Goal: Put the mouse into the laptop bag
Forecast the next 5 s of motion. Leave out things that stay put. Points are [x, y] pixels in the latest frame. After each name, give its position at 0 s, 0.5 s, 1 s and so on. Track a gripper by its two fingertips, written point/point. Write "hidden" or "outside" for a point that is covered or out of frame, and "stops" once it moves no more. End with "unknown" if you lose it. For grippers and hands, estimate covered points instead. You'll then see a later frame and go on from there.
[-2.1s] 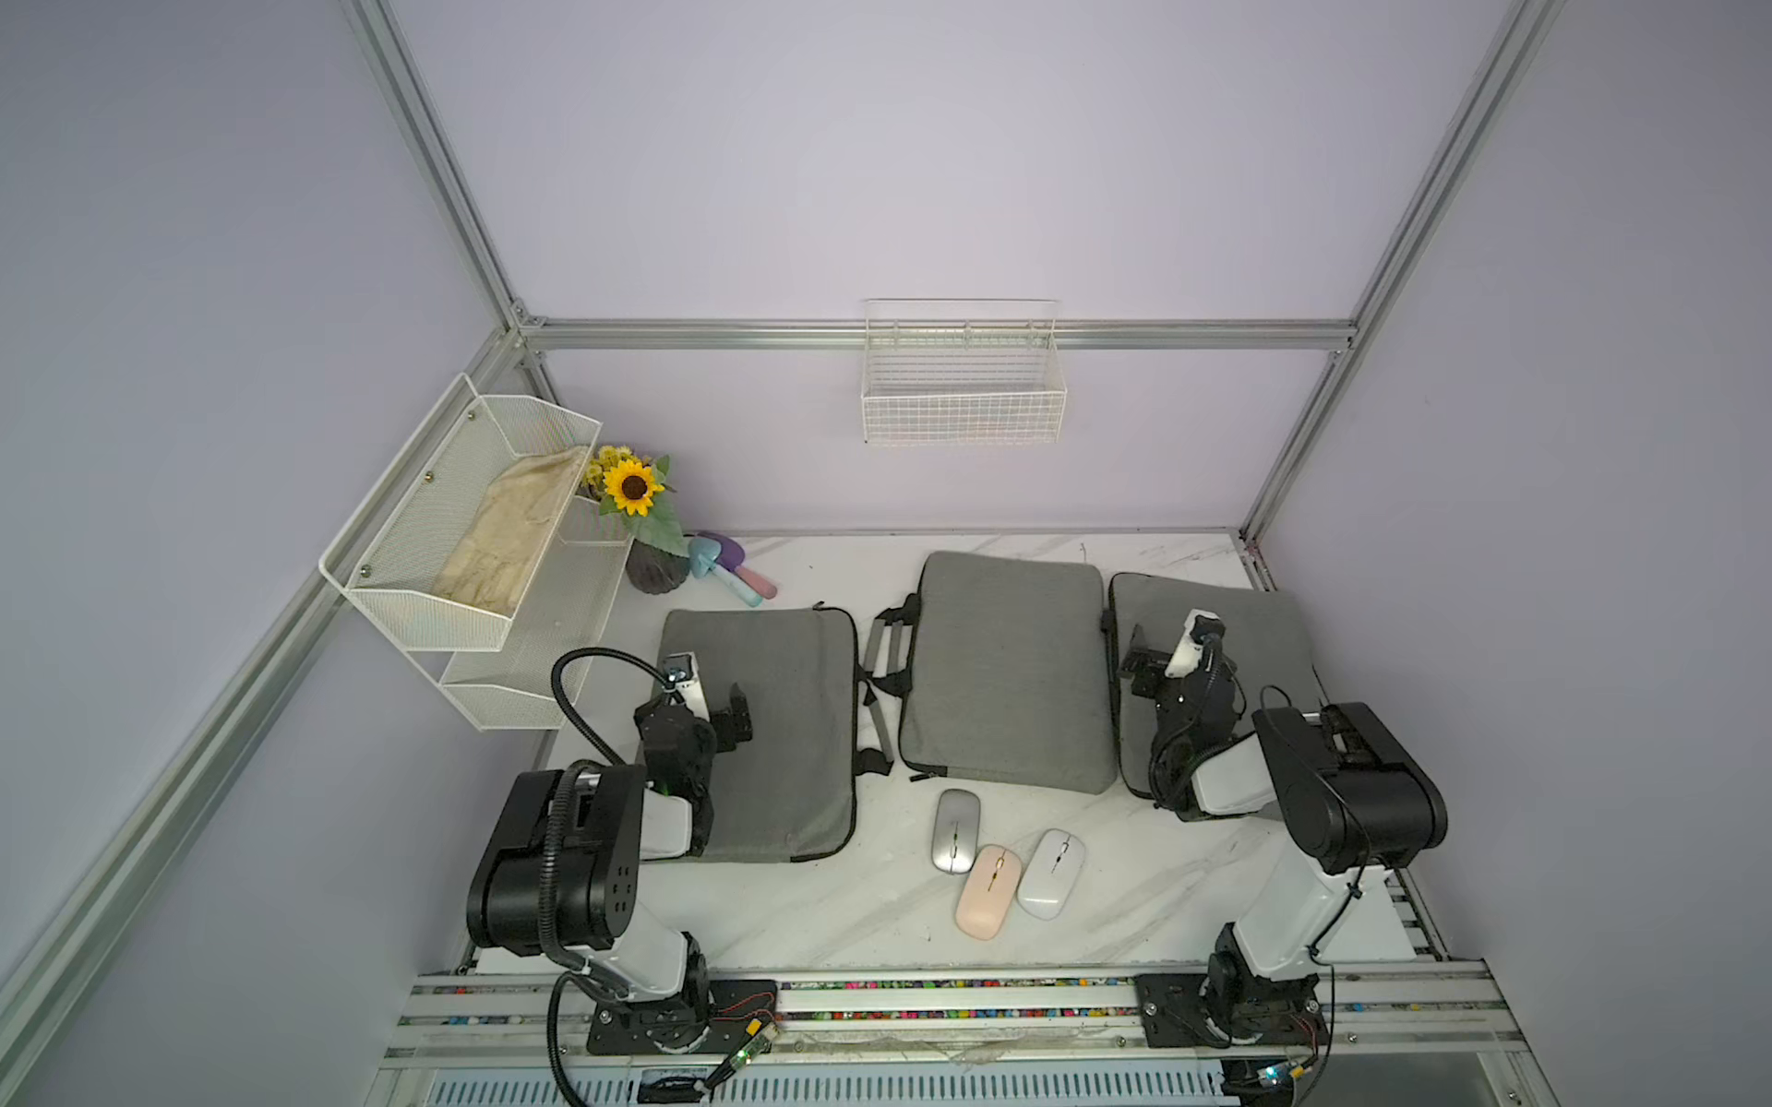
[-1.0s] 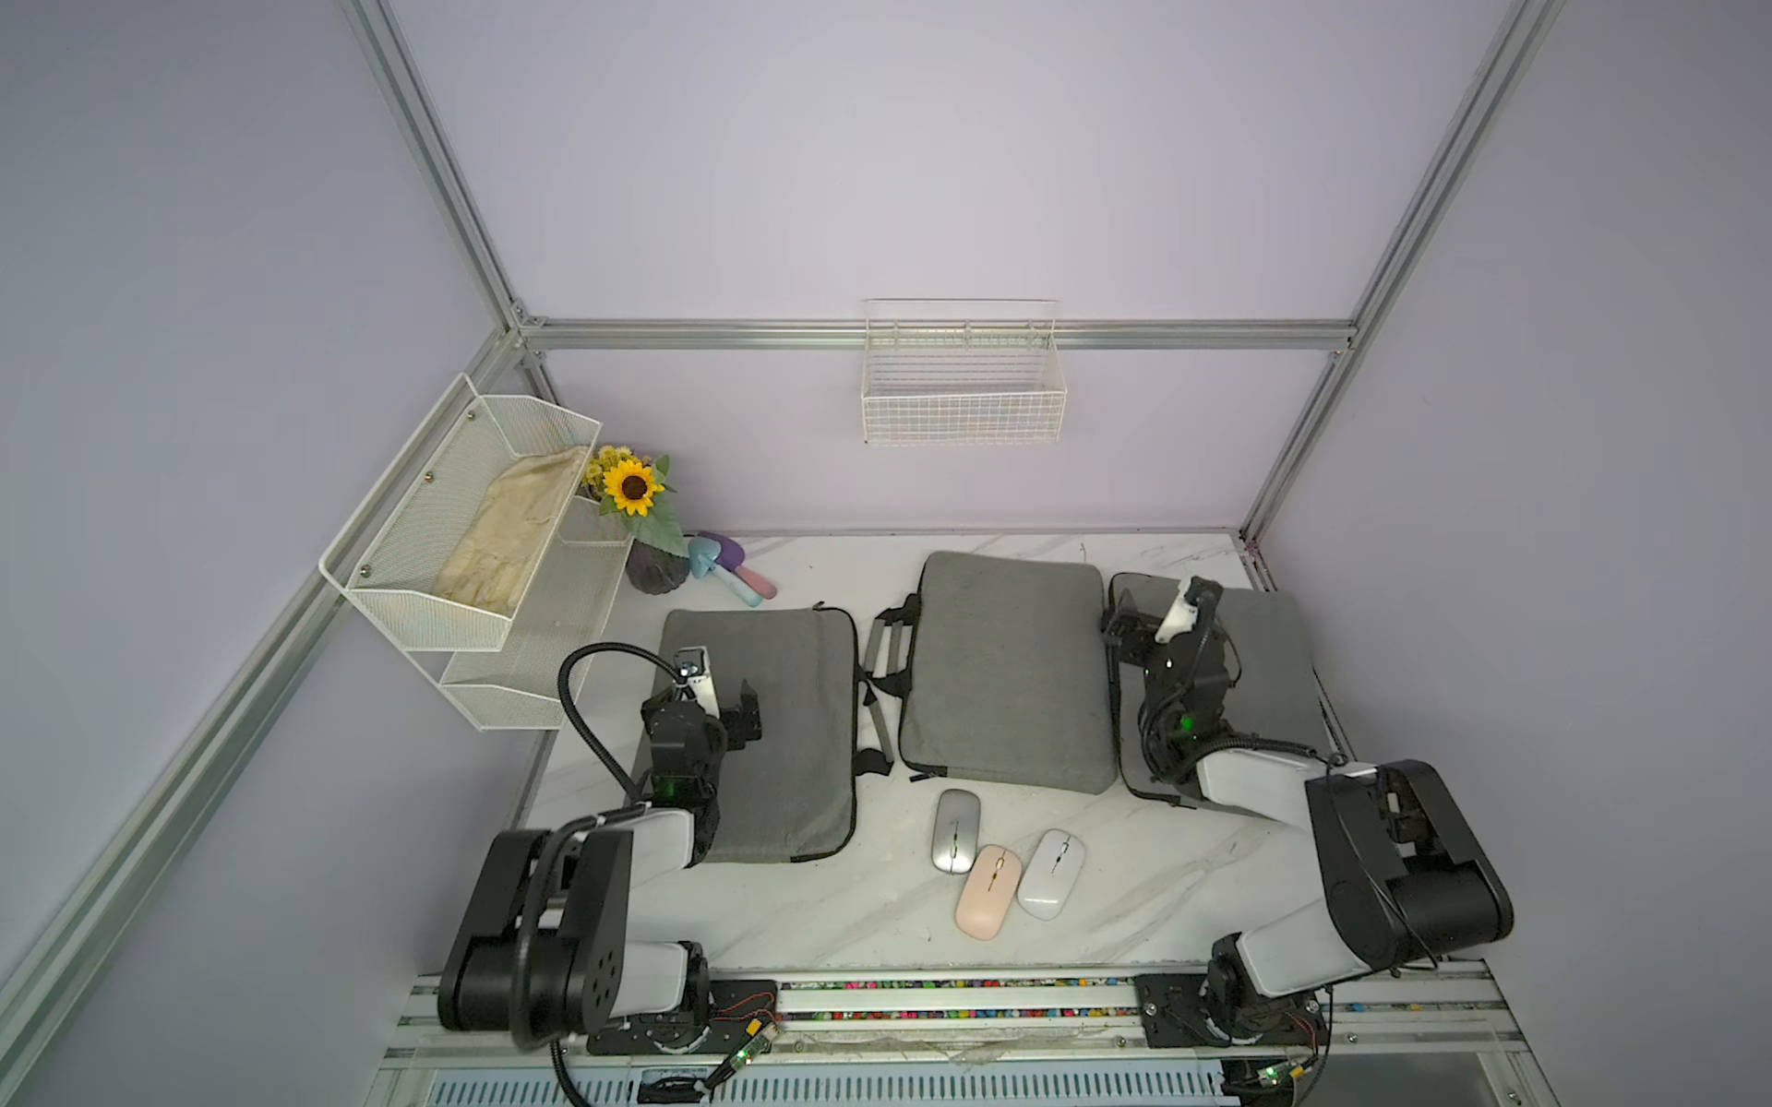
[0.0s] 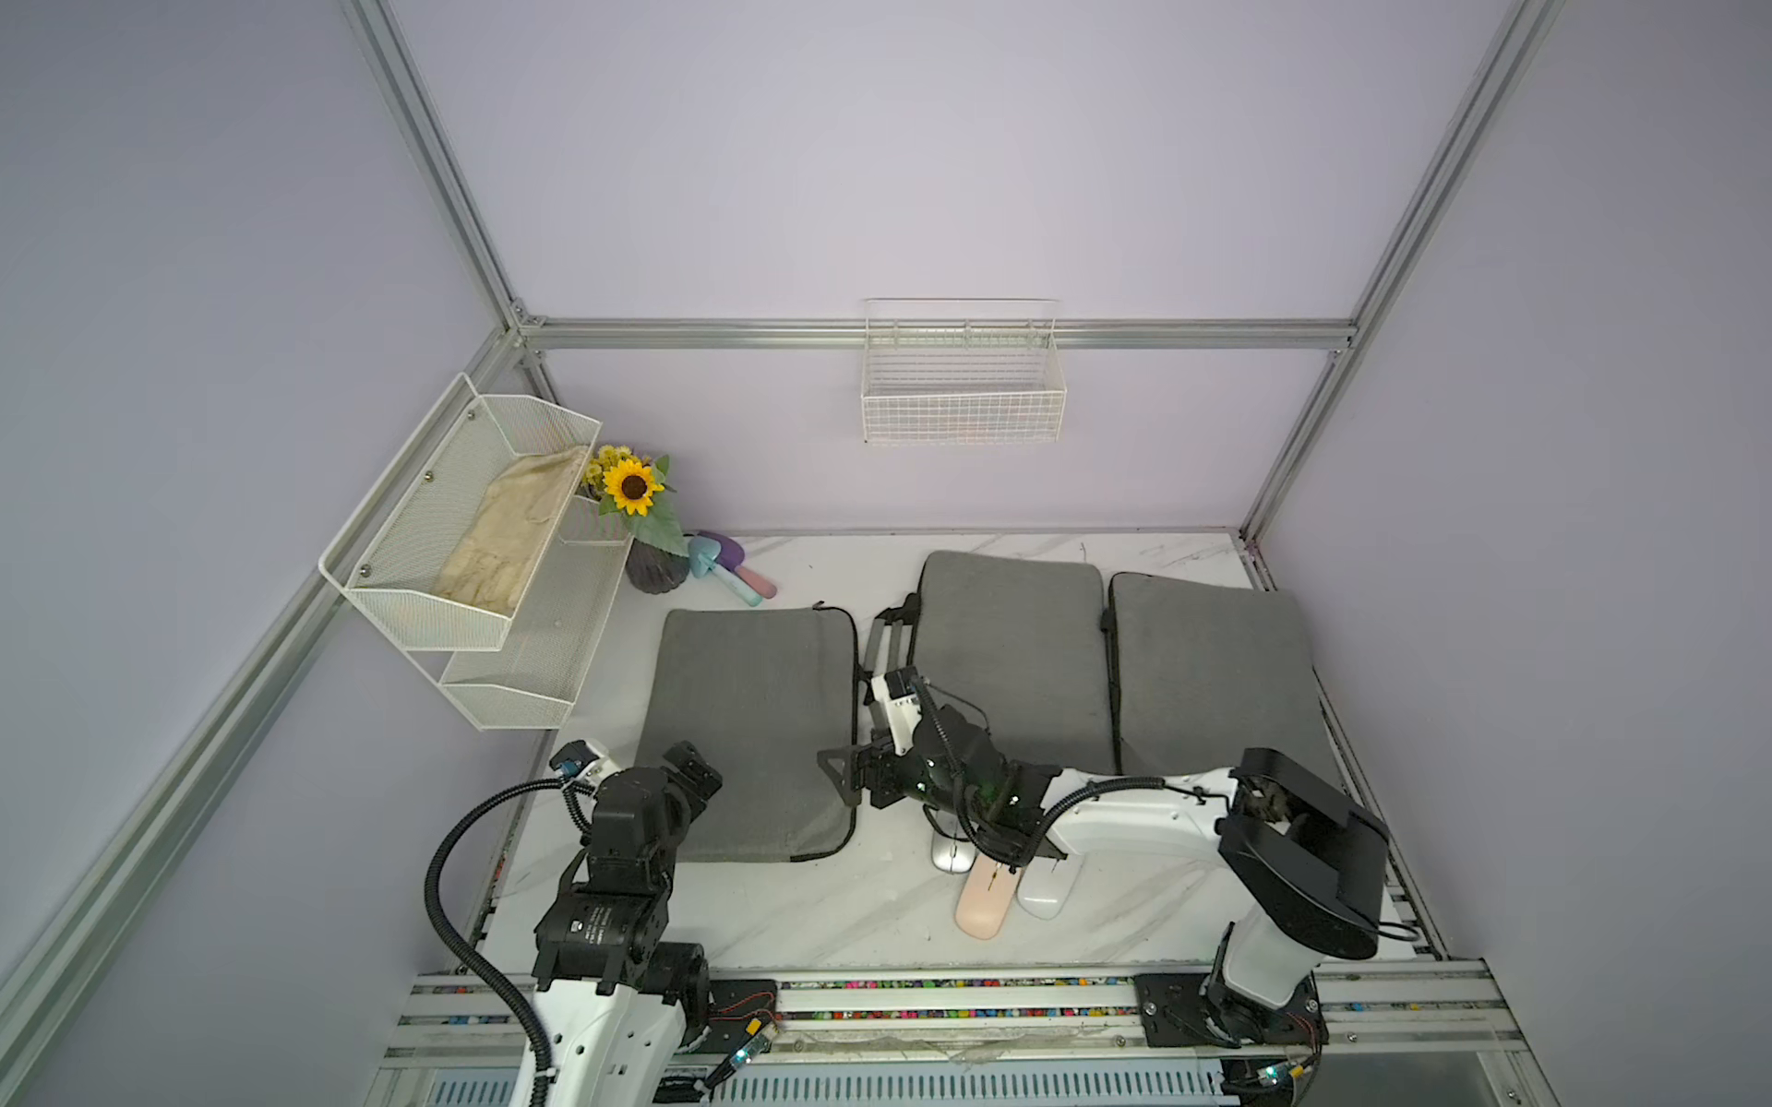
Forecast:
grey laptop bag: [756, 731] [748, 728] [736, 725] [733, 727] [720, 750] [717, 755] [720, 753] [719, 753] [717, 753] [715, 751] [709, 733]
robot's left gripper: [634, 802]/[691, 747] [653, 820]/[708, 765] [652, 821]/[705, 763] [668, 852]/[714, 788] [656, 865]/[705, 801] [644, 852]/[679, 806] [625, 864]/[676, 796] [650, 863]/[703, 799] [657, 855]/[710, 792] [664, 852]/[713, 789] [676, 848]/[719, 784]
robot's right gripper: [822, 751]/[872, 732] [811, 792]/[854, 779] [827, 768]/[829, 768] [820, 776]/[821, 776] [787, 825]/[788, 825] [753, 857]/[782, 841] [829, 691]/[875, 687] [832, 681]/[875, 684] [819, 677]/[858, 682] [834, 673]/[836, 673] [800, 635]/[802, 634]

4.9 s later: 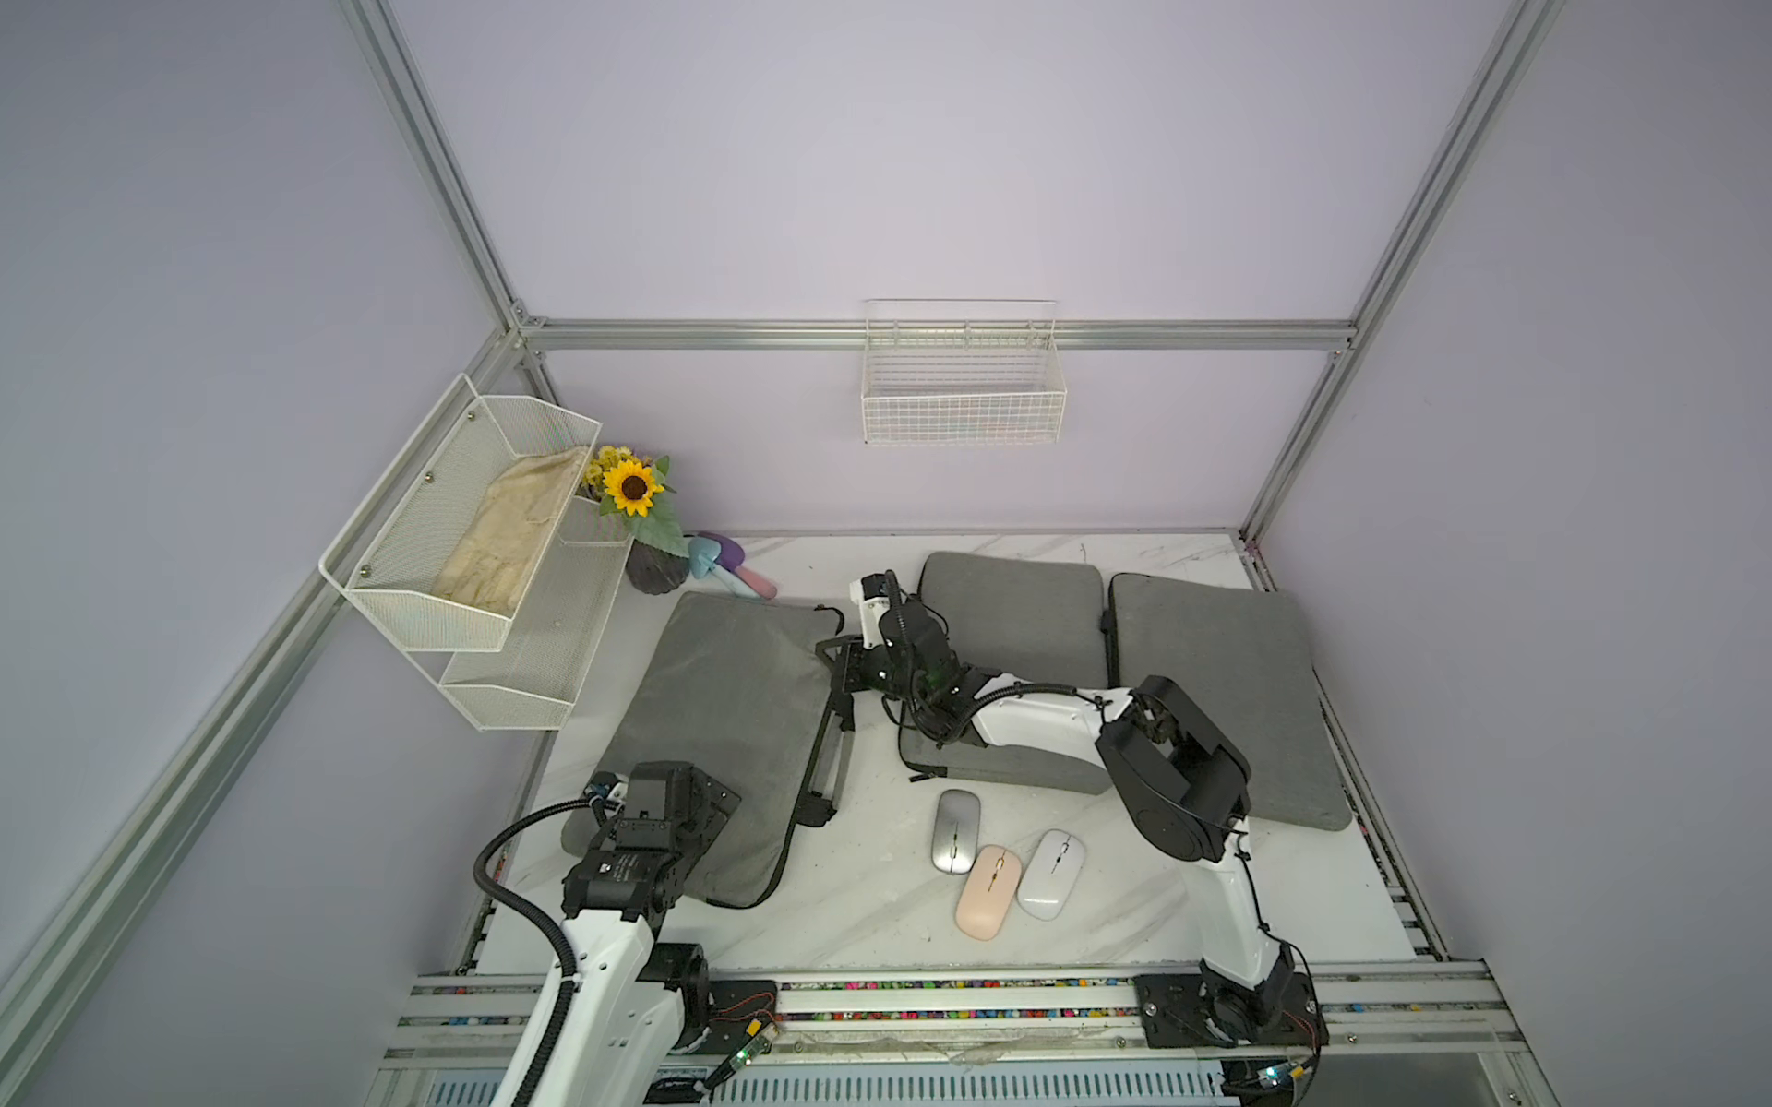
grey laptop bag: [709, 744] [709, 703] [707, 675] [708, 689] [690, 725] [681, 745] [688, 733] [726, 719] [730, 694] [735, 658] [738, 655]
robot's left gripper: [673, 856]/[718, 791] [686, 827]/[725, 764] [683, 786]/[719, 721] [662, 801]/[694, 731] [596, 853]/[625, 771] [594, 827]/[631, 743] [597, 712]/[632, 631] [641, 666]/[682, 593] [601, 695]/[647, 617] [594, 704]/[627, 625] [627, 640]/[633, 626]
robot's right gripper: [815, 646]/[817, 646] [772, 621]/[774, 620] [731, 643]/[733, 641] [754, 697]/[755, 694] [738, 766]/[739, 763] [746, 805]/[746, 801] [731, 815]/[732, 812] [713, 802]/[715, 799] [706, 775]/[707, 773] [718, 737]/[719, 735] [712, 760]/[721, 748]

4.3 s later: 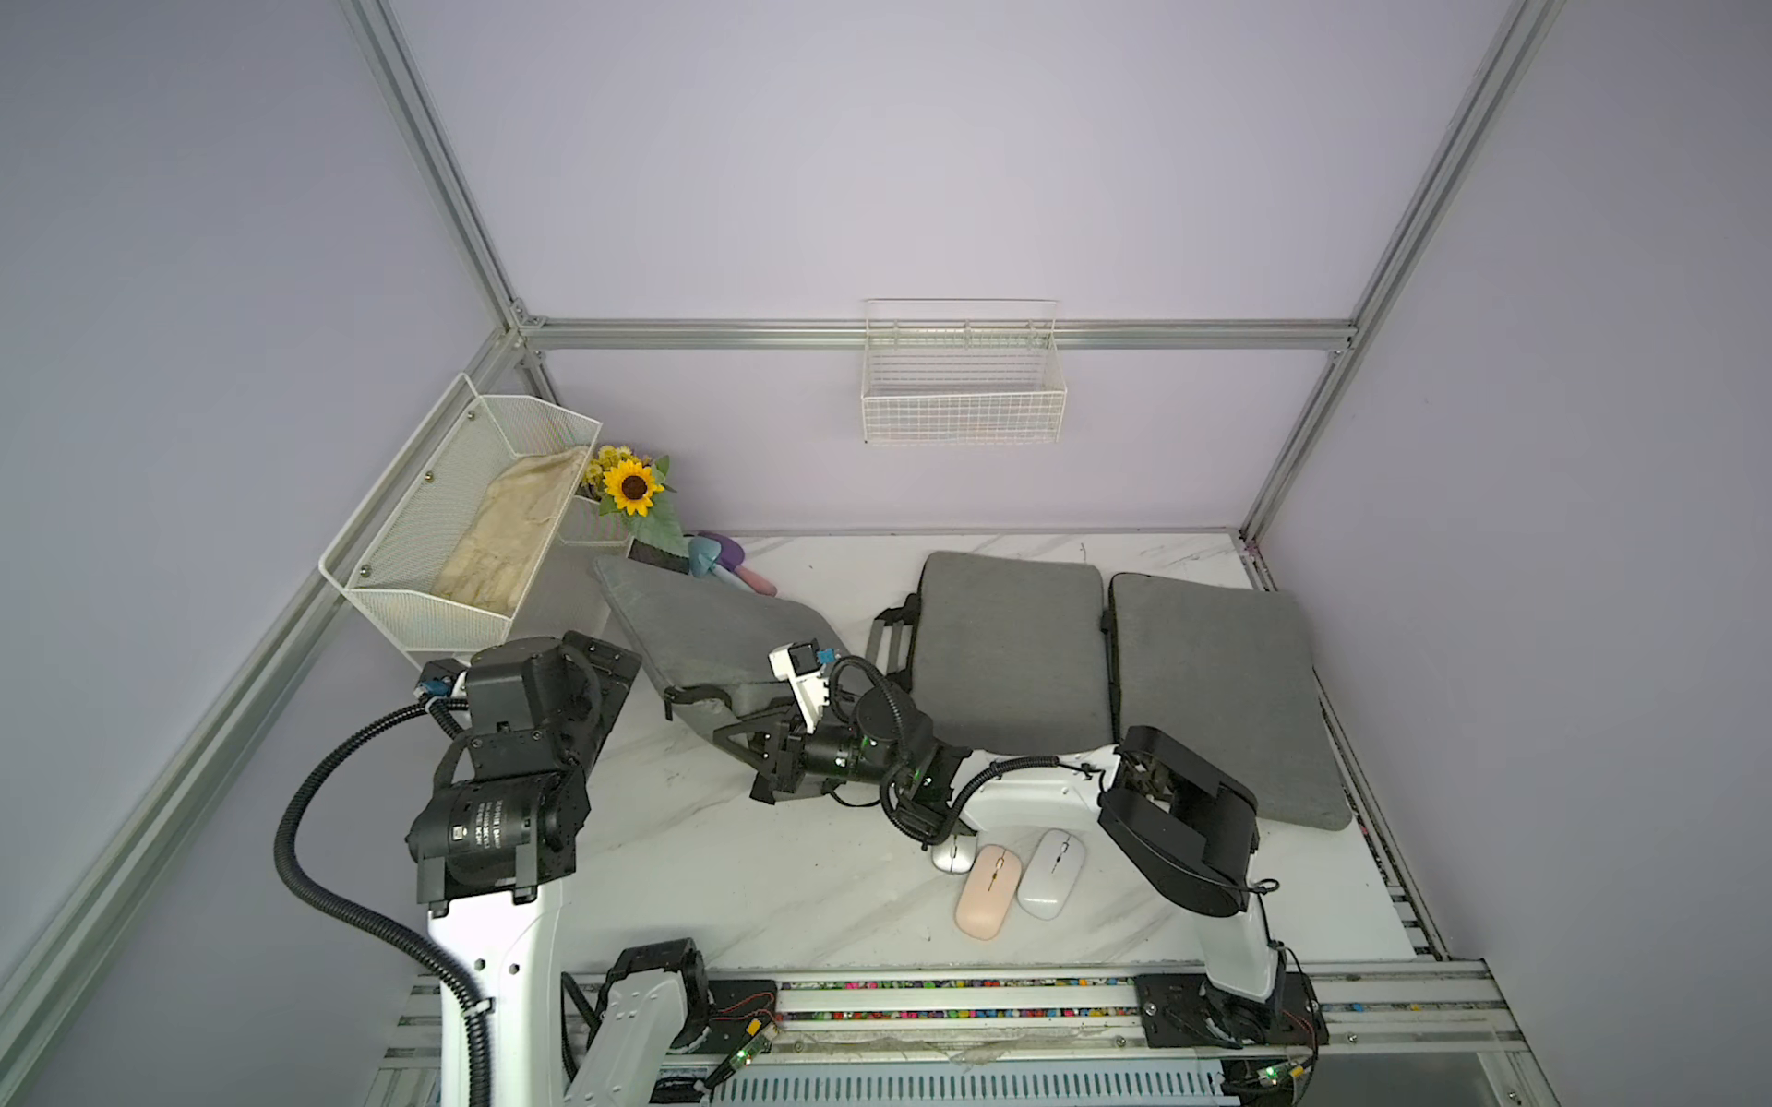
grey laptop bag: [734, 659] [737, 656] [739, 653] [742, 650] [762, 647] [742, 687] [718, 741] stops
robot's left gripper: [575, 726]/[612, 643] [617, 666]/[644, 599] [626, 609]/[628, 605] [699, 535]/[701, 532] [838, 529]/[841, 528] [841, 641]/[844, 641] [768, 720]/[840, 705] [668, 848]/[728, 790] [710, 832]/[743, 801] stops
robot's right gripper: [715, 733]/[716, 731] [715, 756]/[715, 755] [781, 734]/[799, 711] [812, 717]/[833, 715] [808, 736]/[833, 734] [898, 686]/[928, 686] [910, 684]/[953, 684] [835, 696]/[874, 688] [820, 810]/[849, 792] [826, 866]/[852, 847] [834, 844]/[835, 843]

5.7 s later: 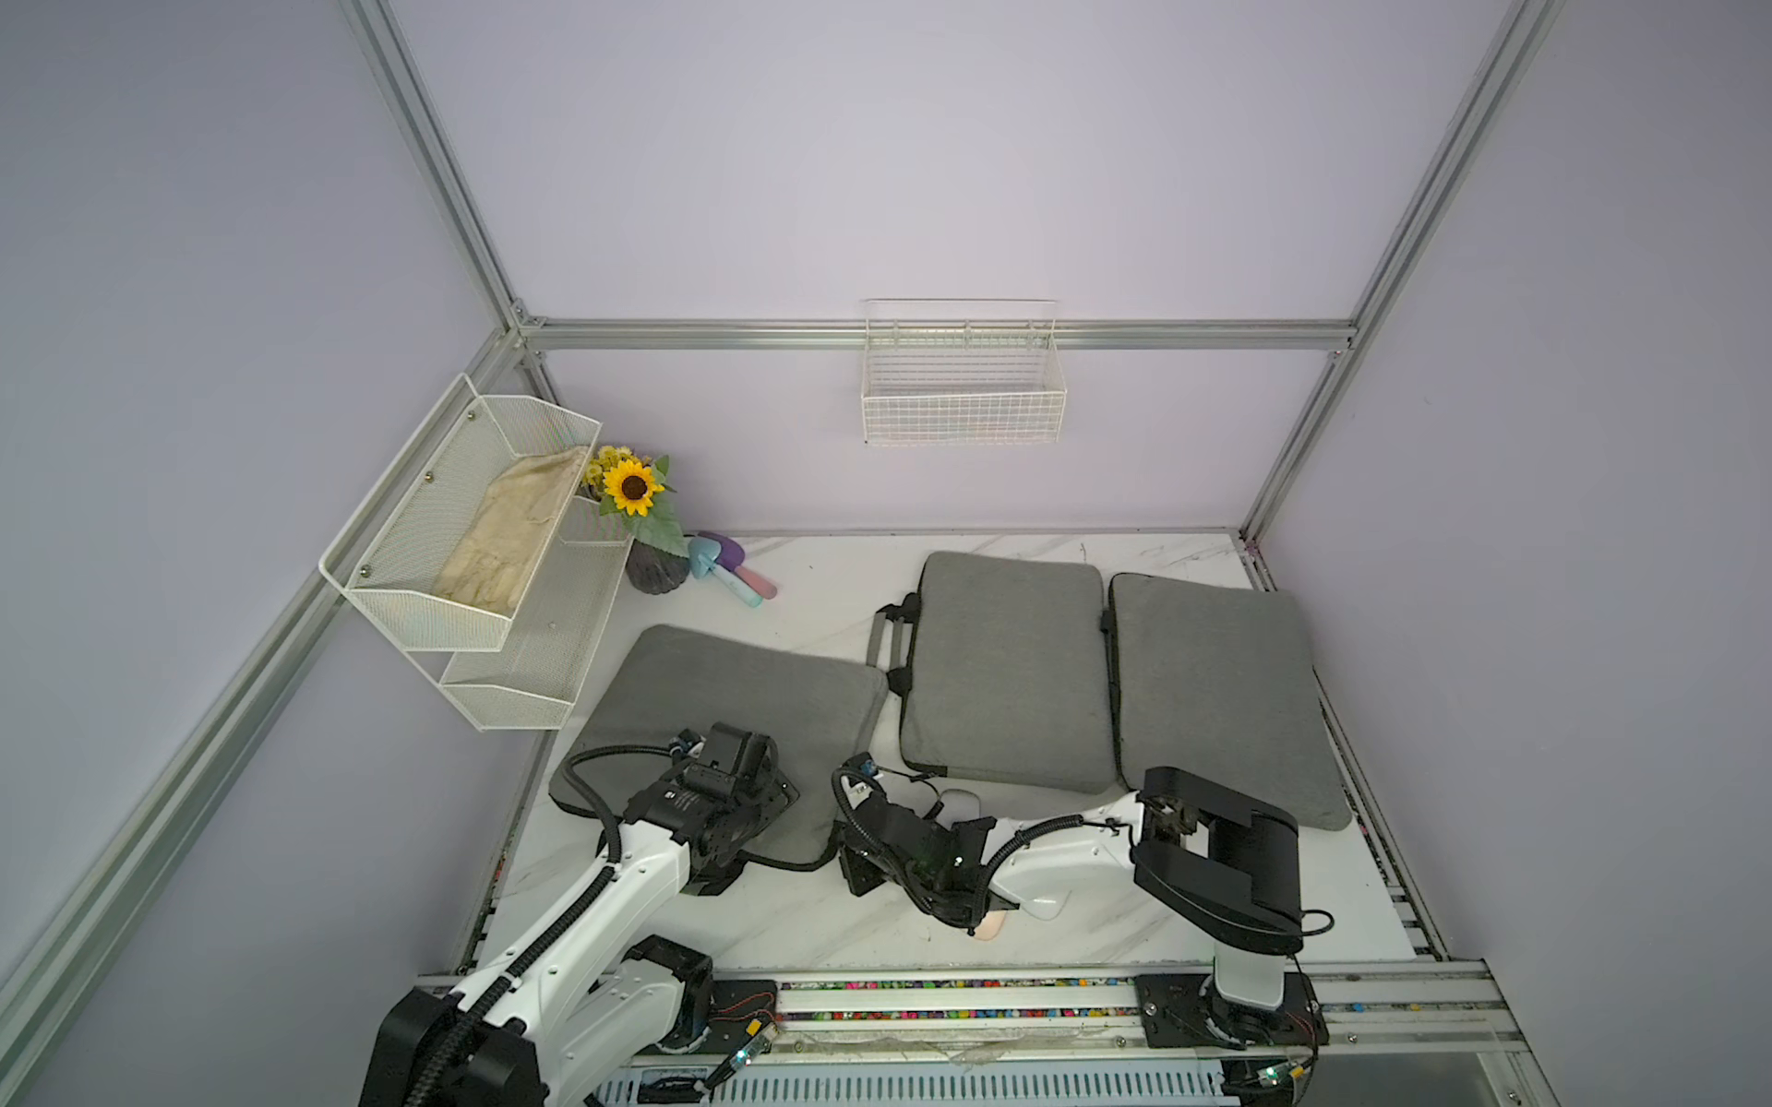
grey laptop bag: [717, 744] [717, 744] [717, 744] [718, 739] [719, 733] [720, 726] [736, 681] [750, 673] stops
robot's left gripper: [739, 827]/[782, 786] [728, 851]/[780, 801] [734, 857]/[785, 805] [748, 865]/[793, 817] [777, 840]/[785, 830] [763, 844]/[805, 792] [704, 831]/[757, 774] [728, 768]/[787, 729] [676, 782]/[730, 730] [686, 786]/[696, 772] [681, 779]/[682, 777]
robot's right gripper: [837, 836]/[847, 830] [843, 847]/[863, 833] [840, 839]/[845, 836] [849, 840]/[850, 840] [829, 866]/[830, 865] [815, 850]/[816, 849] [876, 698]/[877, 698] [903, 659]/[904, 659] [902, 659]/[902, 659] [910, 673]/[911, 673] [881, 706]/[881, 706]

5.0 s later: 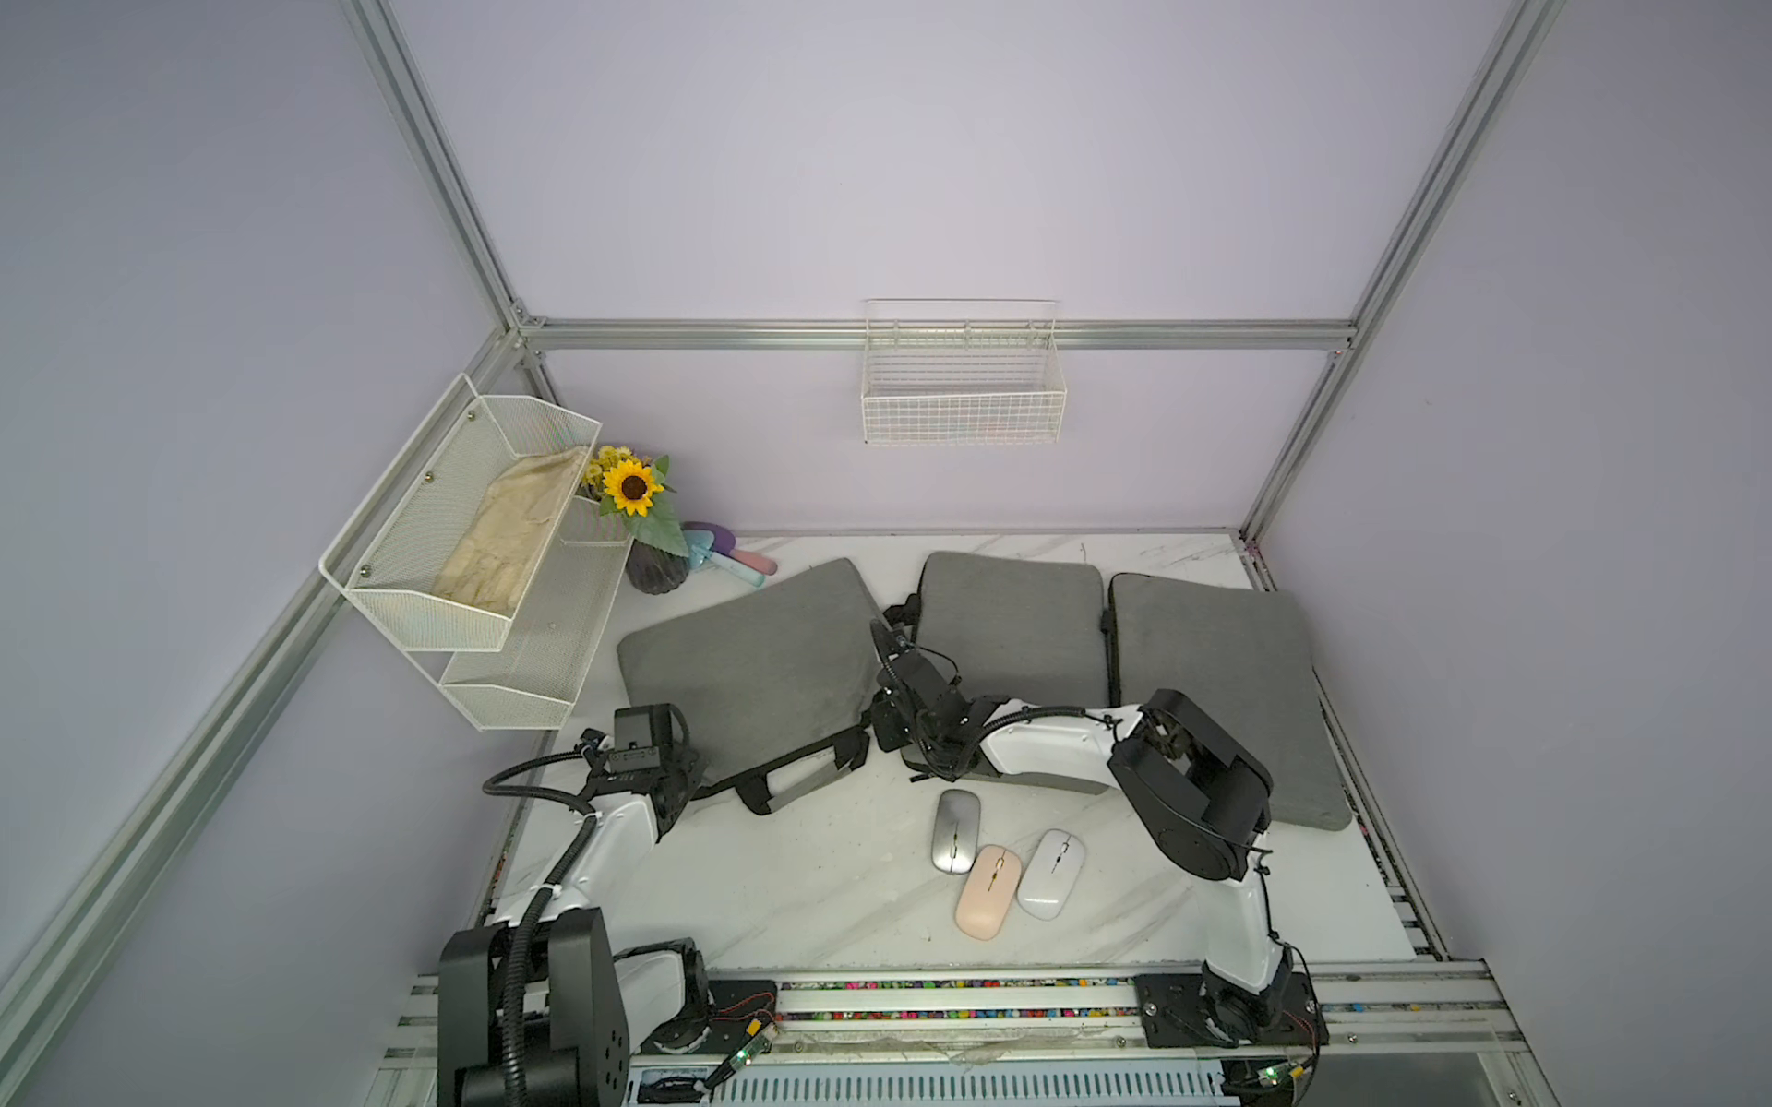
grey laptop bag: [759, 681] [743, 695] [737, 697] [739, 695] [739, 695] [731, 689] [723, 673] [738, 668] [751, 665] [755, 668] [748, 689]
robot's left gripper: [681, 779]/[682, 777] [671, 806]/[672, 804] [681, 866]/[722, 800] [783, 696]/[832, 662] [803, 663]/[848, 638] [806, 655]/[850, 631] [763, 671]/[818, 635] [645, 809]/[692, 748] [697, 762]/[704, 750] [700, 763]/[702, 758] [696, 804]/[708, 781]
robot's right gripper: [881, 706]/[881, 706] [874, 714]/[875, 714] [897, 655]/[898, 655] [900, 661]/[901, 661] [899, 675]/[900, 674] [870, 709]/[870, 709] [859, 729]/[860, 728] [893, 656]/[893, 656] [888, 664]/[889, 664] [820, 743]/[821, 743] [779, 801]/[780, 800]

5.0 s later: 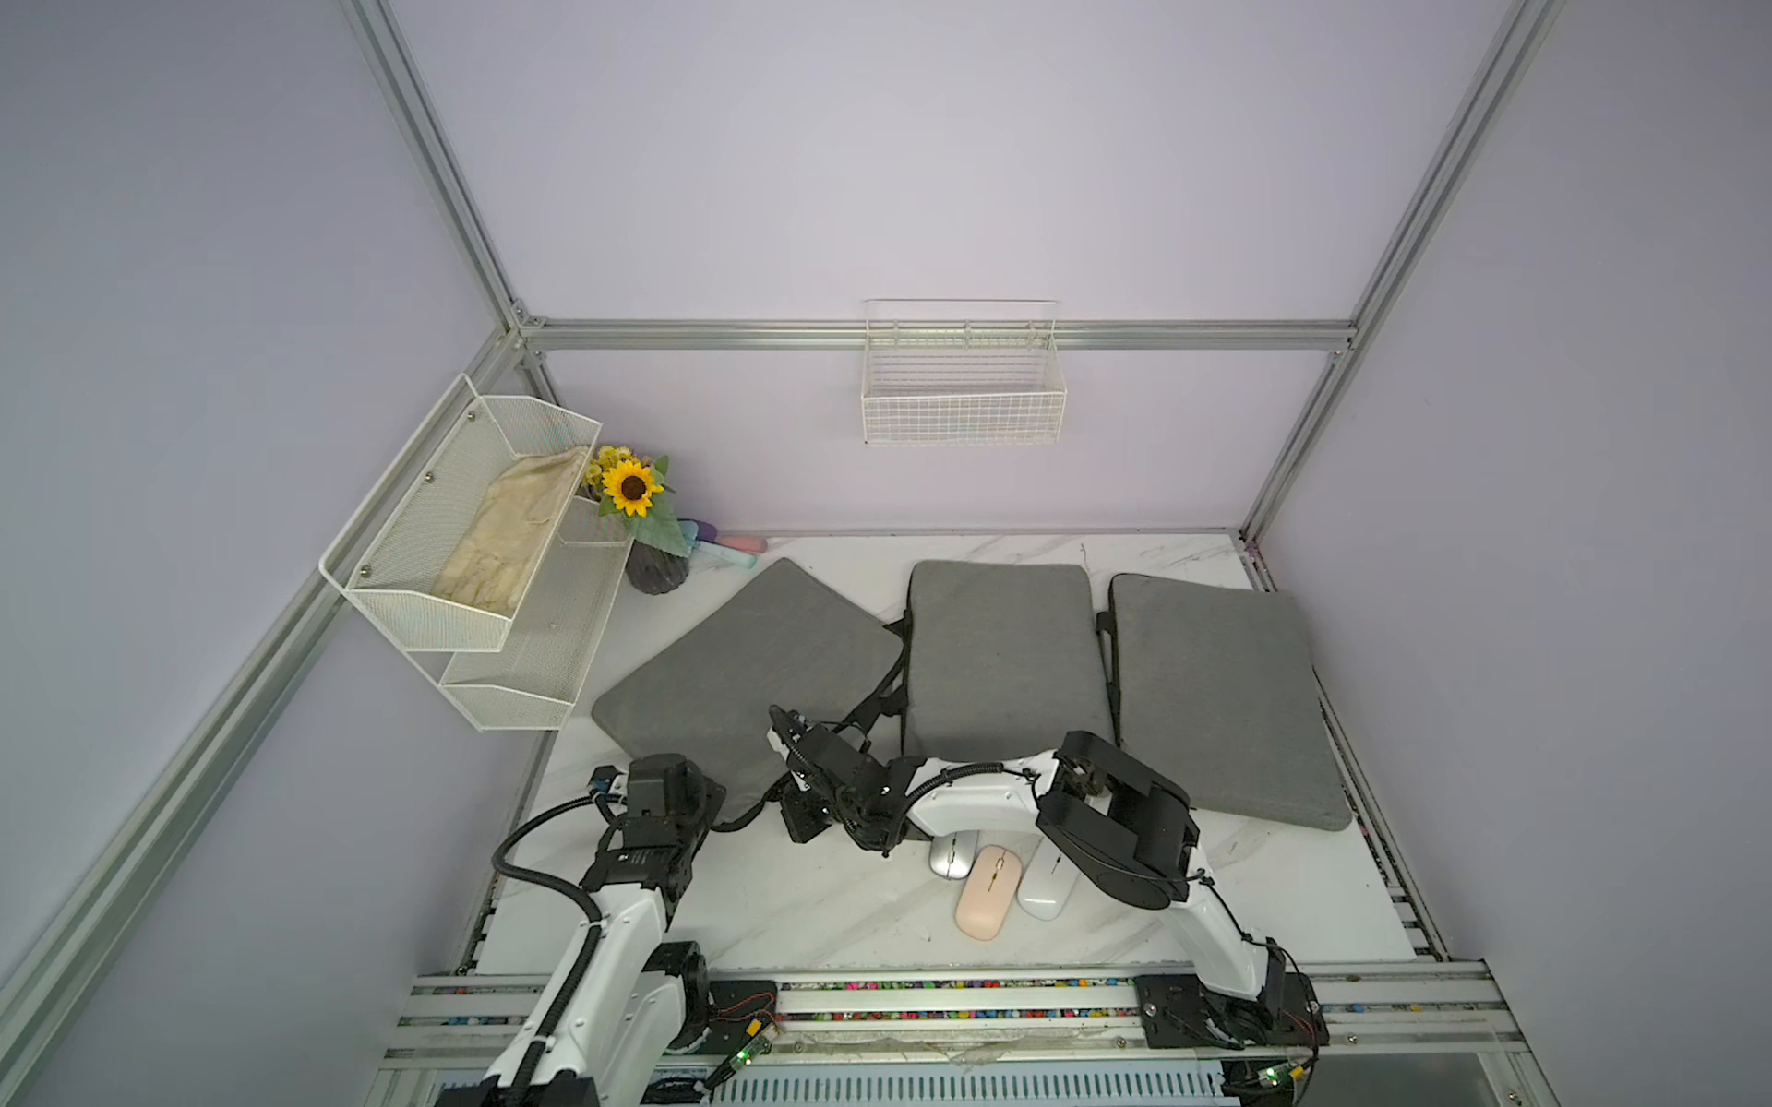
grey laptop bag: [748, 689] [761, 659] [764, 648] [770, 650] [778, 661] [778, 673] [781, 682] [784, 692] [770, 706] [743, 700] [739, 700]
robot's left gripper: [696, 804]/[708, 781] [699, 841]/[737, 779] [695, 819]/[735, 759] [729, 751]/[733, 745] [726, 760]/[732, 750] [710, 807]/[741, 743] [732, 776]/[739, 761] [737, 776]/[738, 773] [730, 799]/[731, 796] [734, 857]/[748, 814] [762, 795]/[804, 748]
robot's right gripper: [779, 801]/[780, 800] [847, 717]/[847, 716] [866, 707]/[866, 707] [845, 732]/[845, 731] [808, 808]/[808, 807] [832, 808]/[833, 808] [834, 805]/[834, 805] [835, 830]/[836, 830] [825, 834]/[826, 834] [861, 767]/[861, 767] [894, 728]/[894, 728]

